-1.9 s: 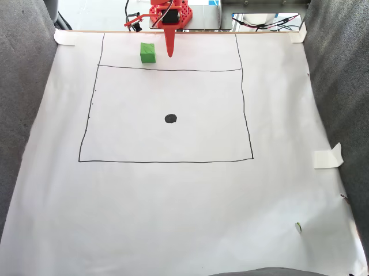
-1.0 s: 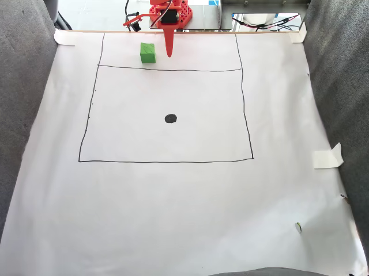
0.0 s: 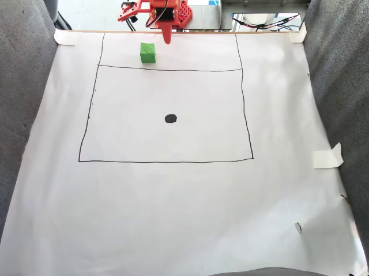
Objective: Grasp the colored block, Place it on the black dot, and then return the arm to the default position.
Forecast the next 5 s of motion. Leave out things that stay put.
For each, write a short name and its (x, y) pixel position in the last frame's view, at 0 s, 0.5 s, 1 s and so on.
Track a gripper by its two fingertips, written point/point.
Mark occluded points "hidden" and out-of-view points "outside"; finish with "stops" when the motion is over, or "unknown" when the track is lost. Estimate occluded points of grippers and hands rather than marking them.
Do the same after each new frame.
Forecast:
gripper: (168, 43)/(168, 43) (163, 25)/(163, 25) (153, 56)/(153, 56) (152, 49)/(152, 49) (148, 44)/(148, 44) (149, 42)/(149, 45) (150, 40)/(149, 59) (152, 40)/(151, 58) (151, 41)/(150, 60) (149, 43)/(148, 62) (150, 45)/(149, 56)

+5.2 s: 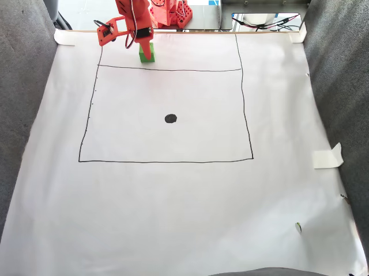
green block: (146, 52) (149, 52) (153, 58) (159, 68) (164, 80) (166, 91) (167, 102) (168, 110) (170, 114) (169, 113) (168, 111)
gripper: (149, 46)/(148, 56) (152, 46)/(151, 52) (155, 53)/(153, 58) (162, 62)/(159, 67) (168, 78)/(163, 83) (170, 98)/(166, 103) (171, 101)/(166, 106) (171, 106)/(167, 111) (173, 110)/(169, 115) (172, 111)/(168, 116) (172, 107)/(167, 113)

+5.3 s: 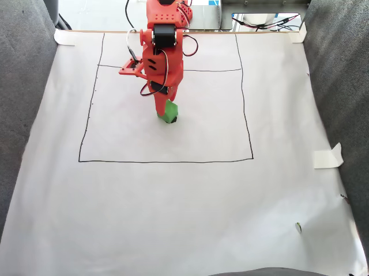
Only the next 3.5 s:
gripper: (171, 103)/(163, 113) (169, 97)/(158, 112) (175, 69)/(174, 69) (170, 61)/(170, 61) (178, 49)/(178, 49) (174, 54)/(174, 54) stops

